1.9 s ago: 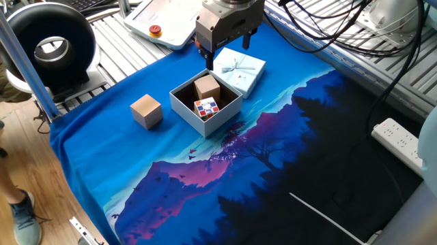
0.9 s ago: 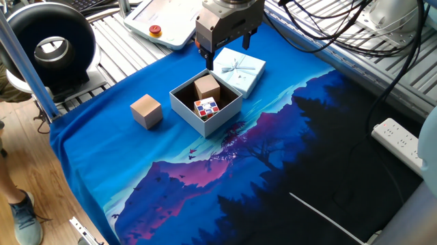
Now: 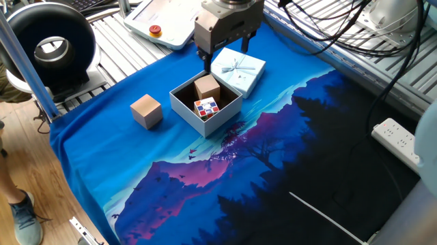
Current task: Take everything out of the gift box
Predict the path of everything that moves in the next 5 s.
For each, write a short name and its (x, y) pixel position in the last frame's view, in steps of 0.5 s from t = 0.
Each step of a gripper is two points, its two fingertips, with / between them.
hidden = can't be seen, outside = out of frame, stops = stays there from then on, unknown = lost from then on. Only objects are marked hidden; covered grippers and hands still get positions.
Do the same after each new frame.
gripper: (227, 61)/(230, 60) (220, 72)/(222, 71) (219, 73)/(221, 72) (219, 72)/(221, 71) (220, 71)/(222, 70) (220, 69)/(222, 68) (219, 66)/(221, 65) (222, 69)/(224, 68) stops

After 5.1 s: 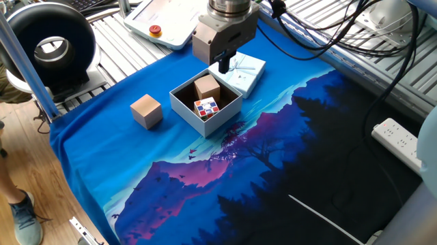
gripper: (224, 72)/(226, 71) (224, 73)/(226, 72) (232, 77)/(235, 75) (230, 77)/(232, 76) (227, 74)/(229, 73) (207, 74)/(214, 71) (189, 82)/(201, 75) (186, 89)/(205, 78) (194, 94)/(220, 80) (196, 94)/(217, 86) (190, 98)/(219, 88)

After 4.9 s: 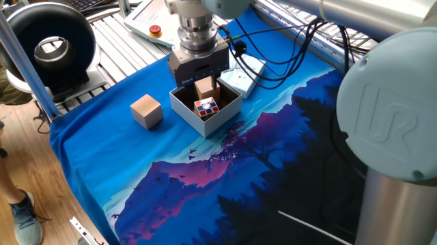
Rubik's cube: (206, 112) (206, 112) (206, 112) (208, 111) (209, 106) (209, 99) (210, 91) (205, 97) (197, 111) (189, 125) (185, 134)
gripper: (194, 96)/(216, 88) (189, 100)/(218, 91) (192, 106)/(222, 96) (199, 110)/(221, 103) (201, 112)/(218, 107) (207, 110)/(210, 110) (210, 97)/(212, 96) (202, 81)/(204, 80) (180, 99)/(182, 98) (180, 120)/(183, 119) (185, 129)/(188, 128)

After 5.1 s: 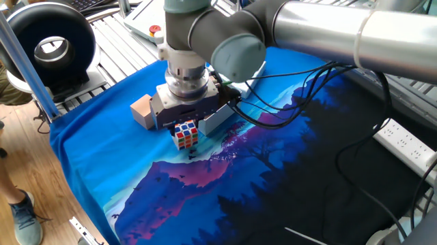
gripper: (184, 131)/(187, 130) (163, 138)/(202, 125) (161, 126)/(202, 113) (181, 90)/(203, 80) (196, 80)/(215, 69) (194, 87)/(219, 73) (201, 92)/(220, 82) (203, 96)/(223, 87) (204, 97)/(224, 88) (199, 92)/(218, 83) (201, 84)/(215, 78)

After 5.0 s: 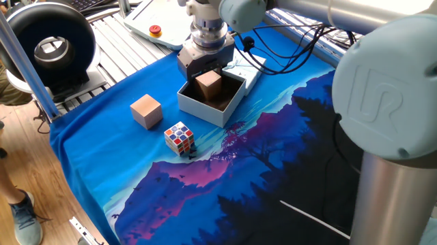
gripper: (198, 85)/(217, 77) (210, 80)/(212, 79) (208, 83)/(214, 81) (209, 84)/(215, 81) (205, 85)/(211, 82) (202, 85)/(209, 82) (207, 82)/(214, 79) (204, 84)/(216, 78) (202, 85)/(215, 80) (208, 82)/(210, 81) (209, 80)/(211, 79)

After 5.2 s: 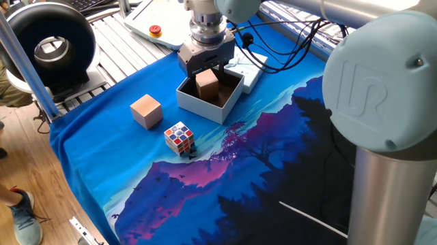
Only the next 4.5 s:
gripper: (209, 80)/(211, 79) (209, 84)/(211, 83) (211, 80)/(219, 76) (215, 67)/(217, 66) (214, 58)/(220, 55) (216, 58)/(222, 55) (217, 59)/(219, 58) (204, 65)/(223, 56) (198, 61)/(207, 58) (204, 61)/(219, 53)

